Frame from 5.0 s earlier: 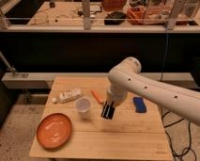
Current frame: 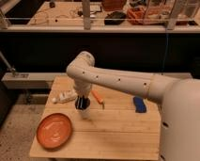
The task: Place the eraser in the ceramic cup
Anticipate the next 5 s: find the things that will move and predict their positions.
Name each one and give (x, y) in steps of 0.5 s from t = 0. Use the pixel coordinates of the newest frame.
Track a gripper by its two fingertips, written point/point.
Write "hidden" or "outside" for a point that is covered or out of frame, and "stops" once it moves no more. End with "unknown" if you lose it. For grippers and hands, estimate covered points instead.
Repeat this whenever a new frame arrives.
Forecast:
black eraser: (82, 104) (82, 103) (81, 103) (81, 103) (81, 103) (80, 103) (80, 102) (79, 102) stops
robot's right gripper: (85, 97)/(79, 96) (84, 96)/(80, 96) (83, 96)/(80, 95) stops

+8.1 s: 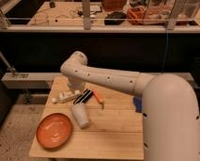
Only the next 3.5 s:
robot's right gripper: (84, 93)/(68, 93) (80, 93)/(72, 93) (85, 93)/(68, 93) (87, 93)/(66, 92) stops

